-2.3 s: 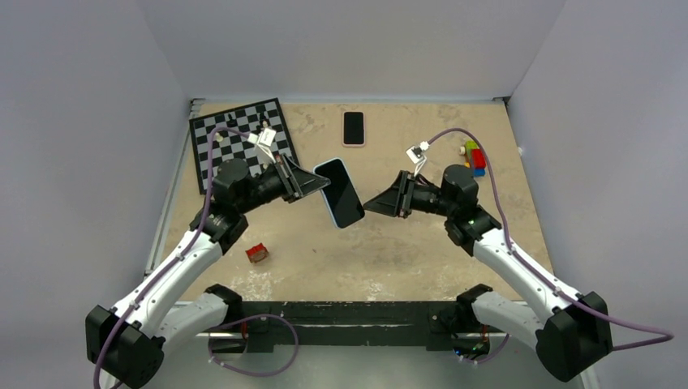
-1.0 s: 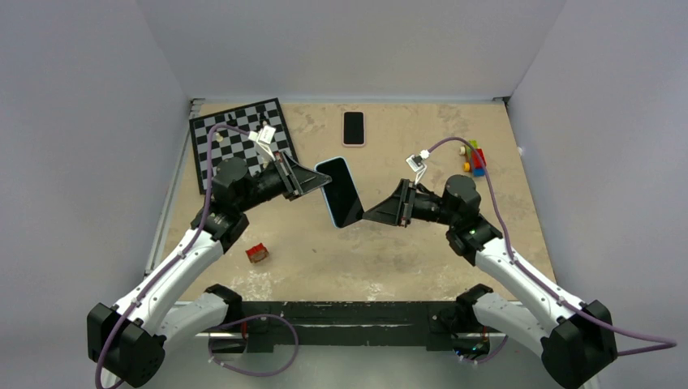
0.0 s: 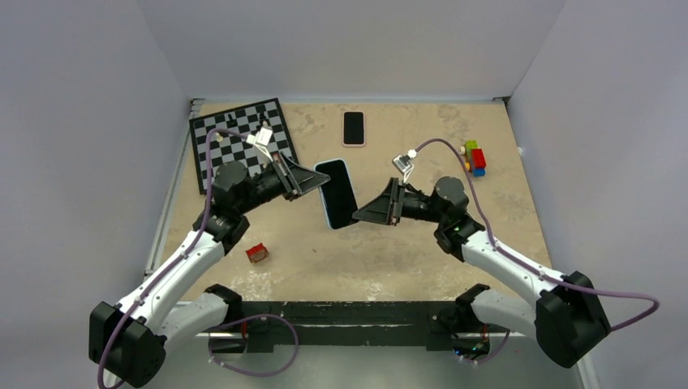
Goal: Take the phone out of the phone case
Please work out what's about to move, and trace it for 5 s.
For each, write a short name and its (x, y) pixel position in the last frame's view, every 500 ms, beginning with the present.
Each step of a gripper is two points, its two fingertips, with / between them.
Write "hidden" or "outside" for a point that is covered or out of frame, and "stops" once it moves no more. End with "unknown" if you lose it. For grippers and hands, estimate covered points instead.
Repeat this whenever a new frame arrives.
black phone: (338, 193) (338, 193) (339, 189) (342, 188) (342, 188) (338, 188) (353, 190) (373, 192) (397, 196) (429, 204) (462, 211)
light blue phone case: (337, 194) (337, 193) (339, 190) (342, 189) (342, 188) (338, 189) (331, 197) (322, 206) stops
robot's left gripper: (328, 178)/(329, 177) (329, 178)/(330, 177) (331, 194)/(334, 200) (330, 204)/(332, 216) (330, 203)/(334, 213) (330, 202)/(331, 203) (308, 202)/(309, 201) (314, 213)/(315, 212) (325, 218)/(330, 197) (320, 233)/(334, 206) (304, 147)/(334, 143)
robot's right gripper: (352, 215)/(353, 215) (345, 206)/(345, 206) (346, 202)/(345, 203) (350, 204)/(349, 204) (349, 203)/(349, 203) (344, 204)/(344, 204) (354, 210)/(354, 210) (379, 206)/(380, 206) (383, 207)/(384, 207) (395, 205)/(396, 205) (454, 216)/(454, 217)

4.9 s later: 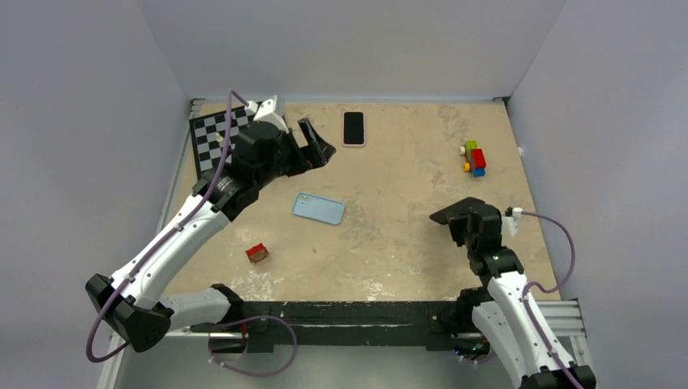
black phone: (457, 211) (496, 213) (502, 205) stops
robot's left gripper: (304, 157)/(333, 149) (292, 153)/(321, 159) (290, 149)/(320, 155) (293, 150)/(322, 156) (294, 151)/(322, 156) (293, 152)/(322, 156) (299, 157)/(325, 156) (326, 170)/(345, 162) (328, 148)/(339, 136) (339, 135)/(344, 130) (345, 141)/(347, 139)
robot's right gripper: (448, 215)/(448, 216) (488, 215)/(488, 216) (495, 203)/(495, 204) (496, 199)/(493, 212) (494, 194)/(494, 221) (406, 162)/(428, 171) (363, 142)/(385, 147) (368, 137)/(377, 143) (364, 135)/(369, 140) stops

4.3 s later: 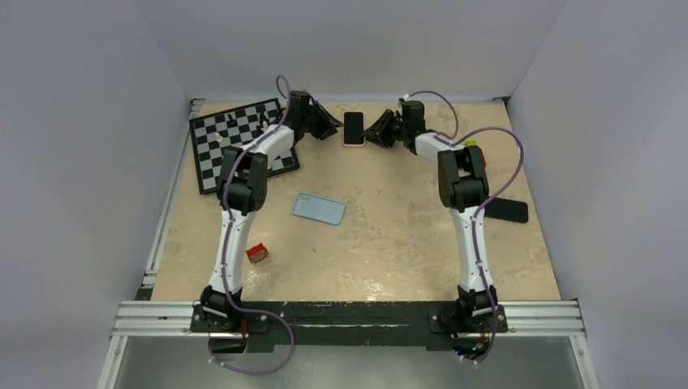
phone in pink case: (354, 128) (354, 131) (362, 149) (368, 185) (369, 199) (369, 199) (368, 199) (367, 199) (367, 200) (379, 187) (377, 169)
robot's left gripper: (338, 131)/(342, 125) (344, 140)/(348, 135) (352, 159)/(354, 158) (354, 203)/(369, 194) (319, 141)/(340, 139) (302, 142)/(325, 144) (302, 142)/(324, 144) (303, 143)/(325, 145) (303, 143)/(326, 145) (309, 145)/(332, 147) (338, 158)/(356, 163)
robot's right gripper: (362, 135)/(367, 139) (364, 137)/(365, 138) (372, 157)/(373, 158) (376, 207)/(386, 212) (376, 206)/(395, 210) (364, 189)/(389, 193) (355, 194)/(383, 194) (354, 199)/(381, 199) (359, 198)/(377, 200) (367, 191)/(388, 197) (372, 160)/(380, 179)

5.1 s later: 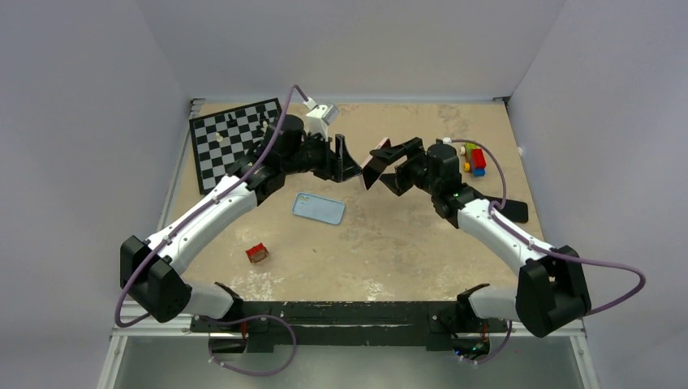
phone in pink case: (375, 163) (363, 168) (359, 173) (366, 189) (373, 205) (373, 215) (373, 203) (371, 183) (367, 178) stops
robot's left gripper: (346, 163)/(361, 169) (350, 168)/(357, 171) (353, 170)/(356, 171) (357, 184)/(360, 186) (367, 201)/(368, 204) (366, 208)/(366, 211) (349, 166)/(365, 191) (338, 159)/(360, 173) (358, 155)/(362, 160) (365, 162)/(367, 164) (370, 164)/(371, 166)
robot's right gripper: (372, 154)/(378, 174) (354, 156)/(357, 177) (358, 157)/(363, 182) (386, 178)/(414, 174) (374, 214)/(386, 192) (374, 217)/(375, 212) (371, 215)/(372, 214) (373, 179)/(373, 178) (366, 181)/(366, 180) stops

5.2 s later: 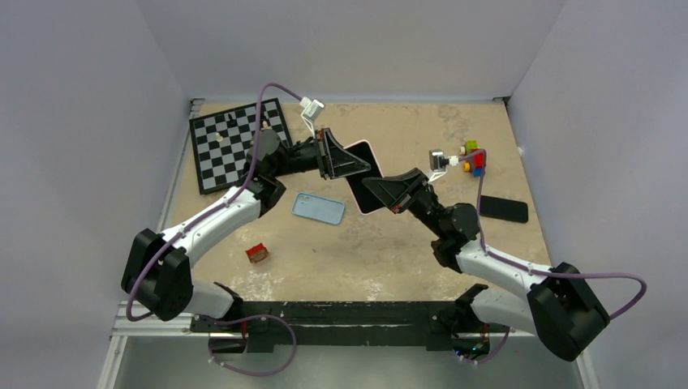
phone in pink case: (365, 177) (362, 180) (363, 185) (360, 188) (359, 184) (354, 183) (349, 165) (343, 161) (339, 169) (338, 174) (339, 178)
robot's left gripper: (370, 165)/(370, 165) (368, 167)/(368, 168) (370, 173)/(370, 174) (369, 176)/(369, 178) (371, 172)/(369, 173) (366, 175)/(365, 175) (370, 157)/(369, 156) (348, 144)/(349, 143) (348, 146)/(348, 145) (345, 159)/(346, 158) (348, 162)/(349, 161)
robot's right gripper: (363, 179)/(363, 179) (360, 190)/(372, 180) (370, 224)/(371, 216) (371, 224)/(371, 220) (370, 222)/(369, 219) (365, 224)/(363, 220) (353, 204)/(352, 201) (359, 195)/(363, 187) (365, 195)/(370, 188) (364, 194)/(365, 192) (354, 204)/(355, 202)

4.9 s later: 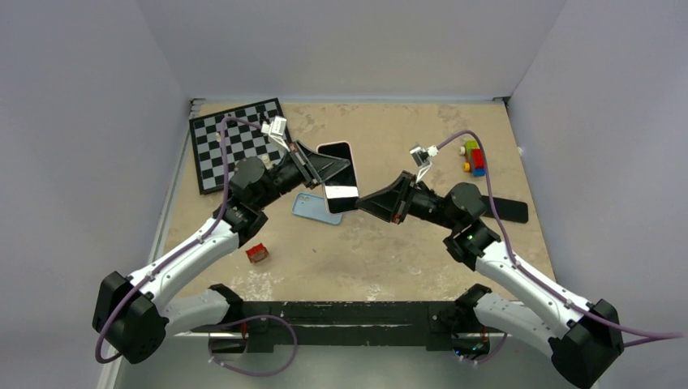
phone in pink case: (339, 177) (339, 178) (337, 177) (337, 178) (342, 190) (344, 188) (367, 175) stops
robot's left gripper: (348, 161)/(348, 161) (347, 163)/(348, 162) (345, 161)/(346, 160) (347, 161)/(348, 160) (356, 179)/(356, 178) (355, 185)/(357, 186) (333, 194)/(338, 202) (338, 200)/(344, 208) stops
robot's right gripper: (356, 202)/(357, 200) (357, 207)/(359, 204) (357, 207)/(359, 204) (353, 205)/(354, 203) (348, 217)/(347, 215) (348, 215)/(348, 215) (367, 202)/(366, 202) stops

